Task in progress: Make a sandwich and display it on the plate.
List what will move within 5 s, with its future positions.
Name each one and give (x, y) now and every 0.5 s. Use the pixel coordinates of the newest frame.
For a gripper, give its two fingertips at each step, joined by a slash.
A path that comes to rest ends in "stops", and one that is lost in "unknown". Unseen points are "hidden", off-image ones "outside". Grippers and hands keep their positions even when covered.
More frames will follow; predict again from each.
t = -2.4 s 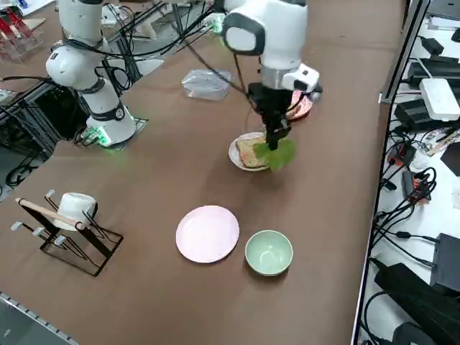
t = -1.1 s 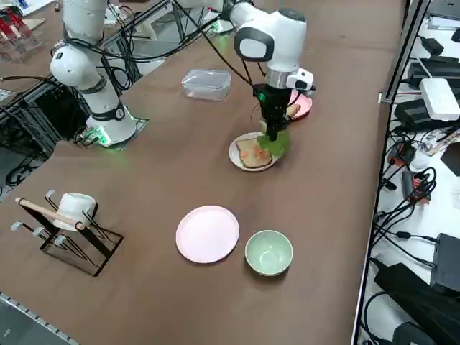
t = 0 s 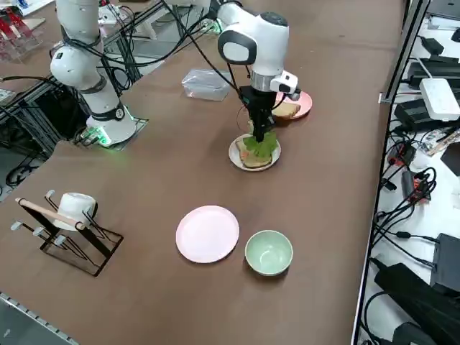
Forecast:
green lettuce leaf: (260, 144) (259, 147) (257, 151) stops
gripper: (259, 139)/(258, 139) (258, 145)/(257, 143) (262, 151)/(254, 140) (273, 137)/(264, 120) (271, 119)/(267, 100) (264, 94)/(270, 75) (264, 86)/(272, 67) (274, 75)/(286, 53) (275, 89)/(288, 67) (267, 102)/(279, 82) (265, 116)/(276, 99)

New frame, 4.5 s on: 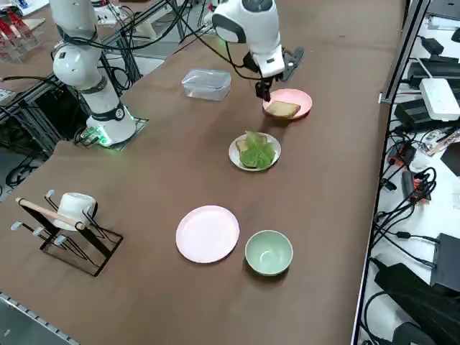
plain bread slice: (283, 109) (283, 109) (283, 109) (283, 110) (284, 110) (284, 110) (285, 109) (288, 102) (284, 99) (270, 102) (264, 103)
gripper: (267, 102)/(279, 82) (265, 116)/(276, 99) (266, 124)/(276, 107) (269, 125)/(279, 109) (273, 126)/(280, 112) (277, 120)/(279, 117) (279, 117)/(280, 117) (282, 110)/(282, 109) (282, 97)/(283, 96) (271, 100)/(271, 100) (255, 119)/(255, 118)

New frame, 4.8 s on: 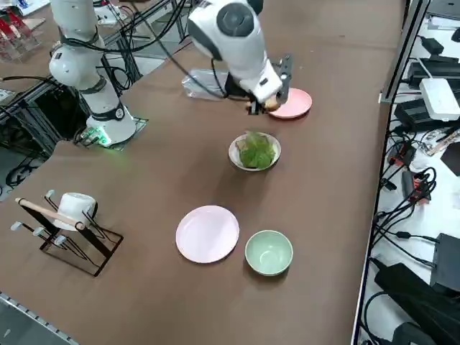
gripper: (262, 109)/(262, 108) (255, 124)/(255, 123) (260, 132)/(259, 132) (257, 138)/(257, 137) (258, 139)/(258, 138) (259, 141)/(259, 140) (261, 142)/(261, 142) (260, 145)/(260, 145) (259, 148)/(259, 146) (259, 151)/(258, 144) (263, 153)/(260, 141)

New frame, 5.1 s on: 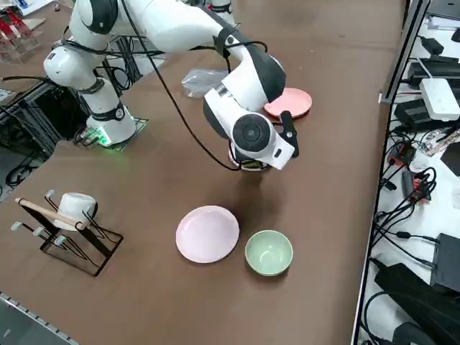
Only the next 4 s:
gripper: (264, 154)/(261, 139) (264, 162)/(261, 134) (266, 147)/(266, 117) (259, 130)/(263, 102) (243, 95)/(253, 72) (229, 62)/(244, 42) (216, 44)/(236, 29) (205, 37)/(224, 22) (205, 39)/(221, 24)

